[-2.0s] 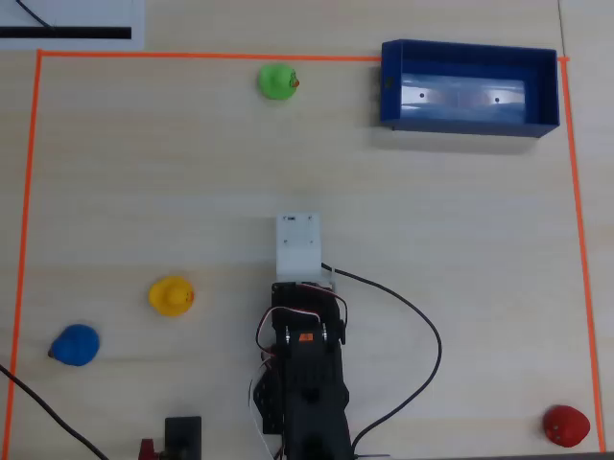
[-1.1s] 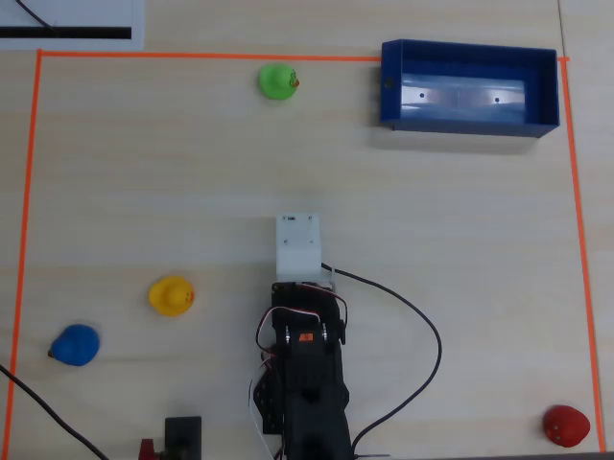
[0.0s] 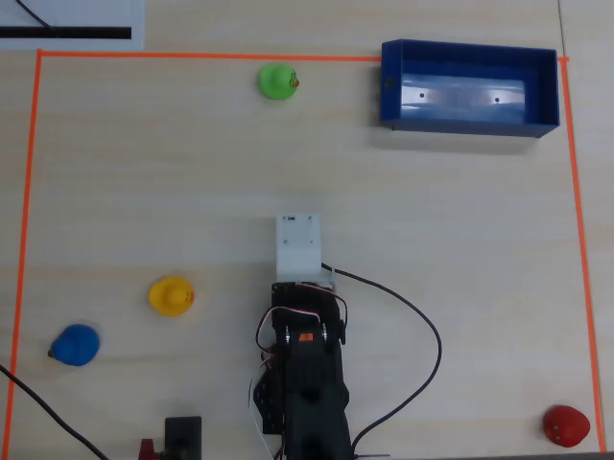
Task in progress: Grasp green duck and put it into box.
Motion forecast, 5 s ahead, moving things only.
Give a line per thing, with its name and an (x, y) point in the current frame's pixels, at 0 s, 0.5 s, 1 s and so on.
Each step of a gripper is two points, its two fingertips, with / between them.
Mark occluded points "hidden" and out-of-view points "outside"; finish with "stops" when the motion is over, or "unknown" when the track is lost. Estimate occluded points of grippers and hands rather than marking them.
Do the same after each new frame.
gripper: (301, 287)/(300, 287) (301, 287)/(300, 287) (300, 251)/(299, 251) (290, 160)/(289, 160) (300, 111)/(291, 112) (312, 94)/(271, 94) (298, 78)/(257, 79) (298, 72)/(257, 73) (298, 68)/(263, 69) (294, 68)/(291, 68) (317, 63)/(313, 62)

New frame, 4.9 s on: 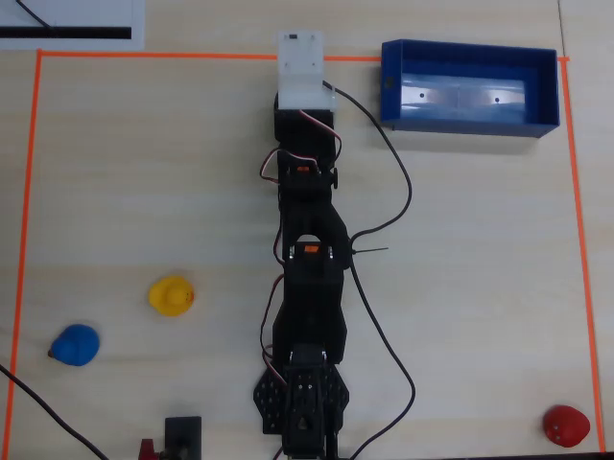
gripper: (309, 64)/(305, 64) (415, 49)/(411, 47) (484, 49)/(481, 47) (478, 51)/(463, 43) (477, 53)/(455, 40) (428, 35)/(428, 35) (326, 208)/(326, 208) (303, 273)/(303, 273) (302, 272)/(302, 272) (301, 282)/(301, 282) (301, 288)/(301, 288)

